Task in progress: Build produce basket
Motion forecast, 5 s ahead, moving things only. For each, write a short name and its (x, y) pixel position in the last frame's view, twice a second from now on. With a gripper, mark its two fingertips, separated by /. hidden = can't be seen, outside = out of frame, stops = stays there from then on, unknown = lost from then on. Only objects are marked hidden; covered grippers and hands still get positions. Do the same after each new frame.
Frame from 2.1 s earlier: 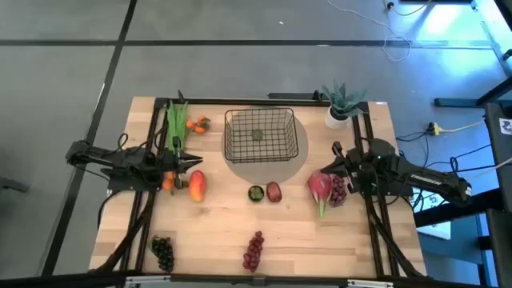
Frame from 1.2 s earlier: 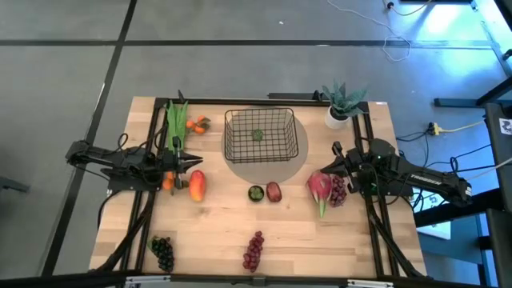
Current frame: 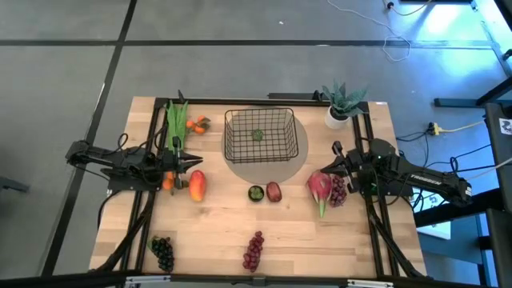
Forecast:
robot's left gripper: (202, 159)/(202, 160) (202, 158)/(202, 160) (202, 159)/(202, 160) (192, 141)/(192, 143) (188, 133)/(189, 135) (184, 140)/(184, 141) (184, 141)/(184, 143) stops
robot's right gripper: (321, 171)/(321, 171) (321, 156)/(321, 156) (325, 140)/(325, 140) (321, 128)/(321, 128) (317, 130)/(317, 130) (314, 158)/(314, 158) (312, 164)/(314, 163) (326, 174)/(330, 173) (324, 176)/(329, 176) (320, 185)/(326, 184) (320, 185)/(326, 184)

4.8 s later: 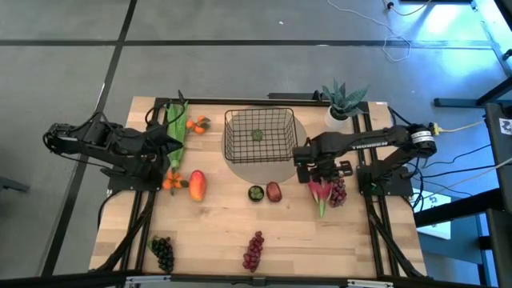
pink dragon fruit: (320, 189) (320, 189) (321, 189) (316, 183) (312, 178) (286, 151) (271, 134) (268, 127) (255, 115) (247, 113) (244, 120)
robot's left gripper: (185, 145)/(185, 146) (185, 145)/(185, 146) (185, 145)/(185, 146) (185, 145)/(185, 146) (185, 145)/(185, 146) (185, 144)/(185, 146) (188, 144)/(188, 145) (199, 148)/(199, 149) (199, 142)/(200, 143) stops
robot's right gripper: (320, 184)/(326, 183) (318, 186)/(324, 185) (320, 187)/(325, 186) (318, 186)/(319, 186) (320, 178)/(320, 178) (295, 151)/(295, 151) (281, 133)/(281, 133) (276, 133)/(276, 133) (260, 121)/(260, 121) (251, 120)/(251, 120) (248, 128)/(248, 128)

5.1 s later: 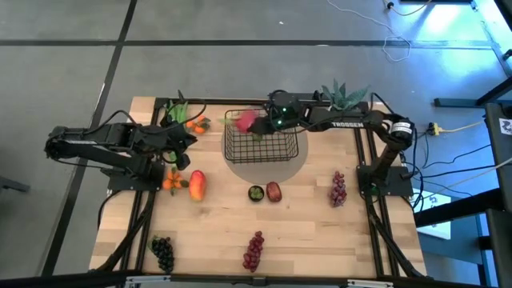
pink dragon fruit: (243, 122) (240, 129) (241, 131) stops
robot's left gripper: (198, 138)/(199, 139) (198, 138)/(199, 139) (198, 138)/(199, 139) (198, 138)/(199, 139) (198, 138)/(199, 139) (198, 138)/(199, 140) (198, 138)/(199, 140) (199, 142)/(200, 143) (203, 151)/(204, 152) (194, 180)/(195, 180) (194, 180)/(195, 180)
robot's right gripper: (247, 130)/(247, 130) (245, 139)/(245, 139) (245, 143)/(245, 143) (245, 142)/(246, 142) (246, 138)/(248, 138) (244, 132)/(246, 131) (248, 120)/(249, 117) (267, 136)/(267, 131) (284, 151)/(283, 146) (298, 176)/(295, 172) (303, 183)/(301, 179)

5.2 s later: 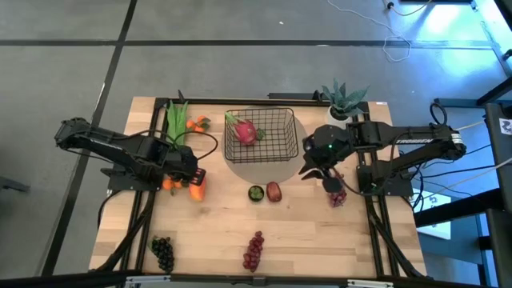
robot's left gripper: (194, 180)/(195, 180) (194, 180)/(195, 180) (194, 180)/(195, 180) (192, 180)/(193, 181) (191, 185)/(200, 185) (188, 185)/(204, 186) (191, 183)/(207, 185) (194, 187)/(209, 189) stops

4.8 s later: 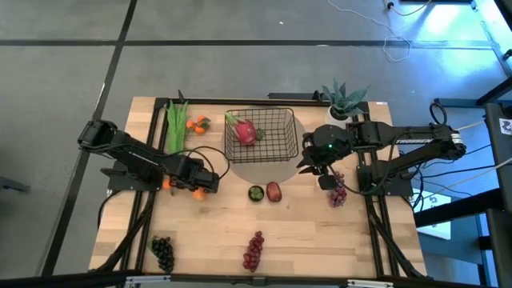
red-orange mango: (200, 186) (203, 186) (222, 183) (238, 156) (240, 132) (247, 134) (248, 137) (246, 142) (242, 148) stops
robot's left gripper: (194, 186)/(209, 188) (199, 187)/(212, 189) (220, 183)/(230, 190) (234, 156)/(244, 165) (235, 131)/(246, 138) (241, 133)/(250, 143) (241, 135)/(250, 145) (241, 138)/(250, 148) (241, 143)/(249, 152) stops
robot's right gripper: (299, 173)/(297, 169) (299, 173)/(297, 168) (298, 173)/(297, 168) (295, 170)/(294, 165) (291, 153)/(292, 149) (291, 149)/(292, 144) (291, 155)/(290, 151) (291, 163)/(290, 158) stops

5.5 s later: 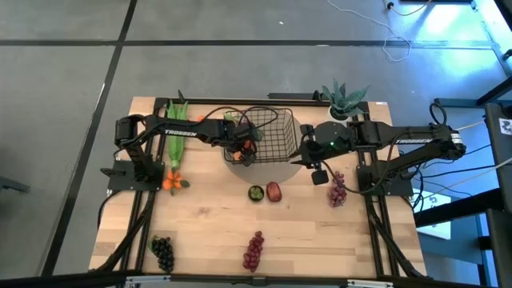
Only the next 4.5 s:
robot's left gripper: (240, 145)/(249, 155) (239, 142)/(249, 154) (240, 131)/(251, 144) (237, 152)/(247, 167) (214, 186)/(228, 199) (192, 204)/(207, 217) (181, 217)/(197, 227) (174, 220)/(191, 227) stops
robot's right gripper: (291, 163)/(290, 158) (291, 163)/(290, 158) (291, 163)/(290, 158) (291, 163)/(290, 158) (291, 163)/(289, 158) (284, 166)/(283, 161) (277, 180)/(276, 175) (263, 190)/(263, 186) (258, 198)/(257, 194) (255, 194)/(254, 190)

